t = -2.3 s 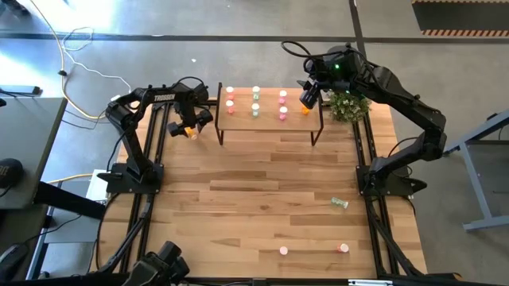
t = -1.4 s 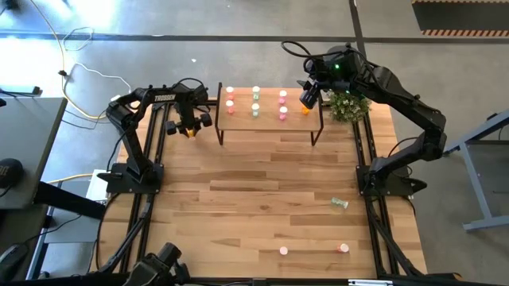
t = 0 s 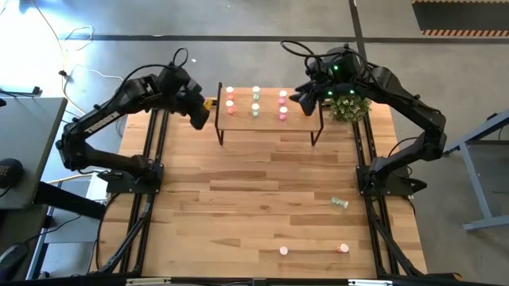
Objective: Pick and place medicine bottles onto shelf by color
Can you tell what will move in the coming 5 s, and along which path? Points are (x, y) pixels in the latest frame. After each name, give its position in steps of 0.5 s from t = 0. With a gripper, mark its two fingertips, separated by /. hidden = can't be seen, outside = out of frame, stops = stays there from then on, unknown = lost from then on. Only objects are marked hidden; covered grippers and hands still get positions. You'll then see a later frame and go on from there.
orange bottle with white cap: (208, 103) (223, 124) (239, 144) (249, 150) (258, 153) (261, 154) (262, 153) (262, 152) (262, 151) (259, 138) (279, 104)
robot's left gripper: (206, 110)/(209, 112) (219, 123)/(219, 129) (240, 140)/(239, 145) (258, 149)/(257, 153) (263, 149)/(262, 151) (264, 149)/(263, 151) (265, 147)/(264, 150) (265, 143)/(264, 146) (265, 142)/(264, 147) (255, 133)/(257, 142) (242, 115)/(248, 126)
robot's right gripper: (290, 97)/(295, 90) (285, 125)/(287, 123) (285, 154)/(287, 152) (273, 160)/(274, 160) (265, 159)/(266, 159) (263, 157)/(264, 158) (263, 158)/(265, 159) (263, 158)/(264, 158) (263, 157)/(264, 158) (259, 151)/(260, 151) (268, 116)/(269, 115)

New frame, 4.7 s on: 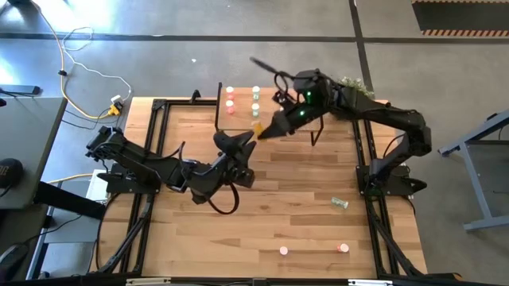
orange bottle with white cap: (258, 129) (293, 87) (325, 63) (334, 75) (337, 84) (346, 73) (355, 63) (345, 79) (330, 102) (317, 116) (310, 126)
robot's left gripper: (254, 132)/(256, 141) (229, 99)/(237, 110) (215, 87)/(225, 98) (223, 99)/(230, 111) (216, 101)/(223, 112) stops
robot's right gripper: (259, 138)/(260, 138) (281, 97)/(282, 96) (322, 70)/(325, 69) (328, 82)/(332, 81) (334, 94)/(338, 93) (351, 88)/(355, 87) (347, 71)/(351, 68) (343, 83)/(345, 80) (326, 108)/(327, 105) (313, 121)/(315, 119) (307, 127)/(310, 125)

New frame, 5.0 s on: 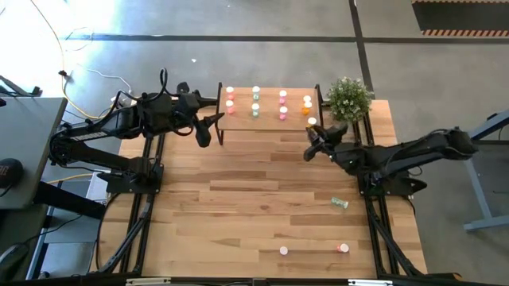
robot's right gripper: (307, 127)/(310, 125) (303, 128)/(306, 126) (302, 126)/(305, 125) (301, 121)/(304, 120) (301, 119)/(305, 119) (298, 121)/(305, 119) (297, 117)/(304, 115) (298, 116)/(306, 115) (298, 114)/(305, 113) (299, 112)/(307, 111) (302, 100)/(311, 98)

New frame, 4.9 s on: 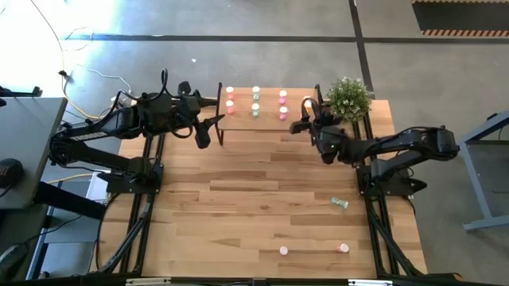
robot's left gripper: (220, 102)/(225, 114) (220, 101)/(225, 113) (217, 93)/(222, 104) stops
robot's right gripper: (303, 105)/(311, 104) (305, 80)/(314, 76) (311, 67)/(318, 63) (306, 88)/(313, 86) (304, 96)/(310, 93) (305, 96)/(311, 94) (304, 96)/(311, 94) stops

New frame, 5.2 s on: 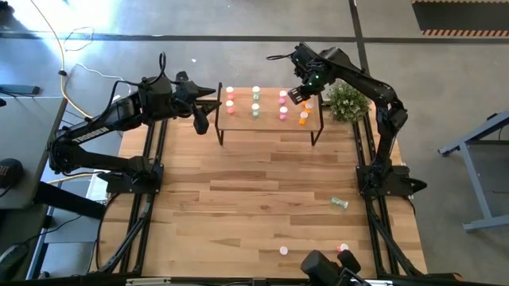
robot's right gripper: (303, 98)/(308, 96) (301, 97)/(309, 93) (305, 93)/(313, 90) (299, 110)/(306, 105) (294, 118)/(300, 112) (292, 121)/(298, 115) (295, 122)/(301, 116) (294, 122)/(300, 116) (291, 125)/(297, 119) (293, 125)/(299, 119) (295, 125)/(301, 119)

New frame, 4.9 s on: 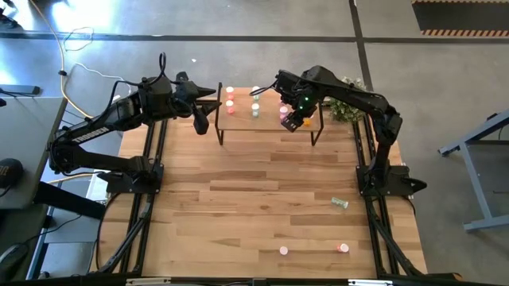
robot's left gripper: (216, 92)/(222, 103) (217, 93)/(222, 104) (218, 105)/(222, 116) (220, 105)/(223, 117) (220, 96)/(225, 106) (219, 90)/(225, 100) (219, 90)/(225, 100) (219, 90)/(225, 100) (219, 90)/(225, 100) (222, 96)/(227, 106) (227, 116)/(230, 127)
robot's right gripper: (295, 125)/(301, 119) (290, 122)/(296, 115) (293, 129)/(299, 122) (296, 100)/(303, 95) (295, 96)/(301, 91) (293, 100)/(299, 95) (293, 103)/(299, 98) (295, 103)/(301, 98) (296, 103)/(303, 98) (296, 107)/(302, 103) (292, 155)/(298, 149)

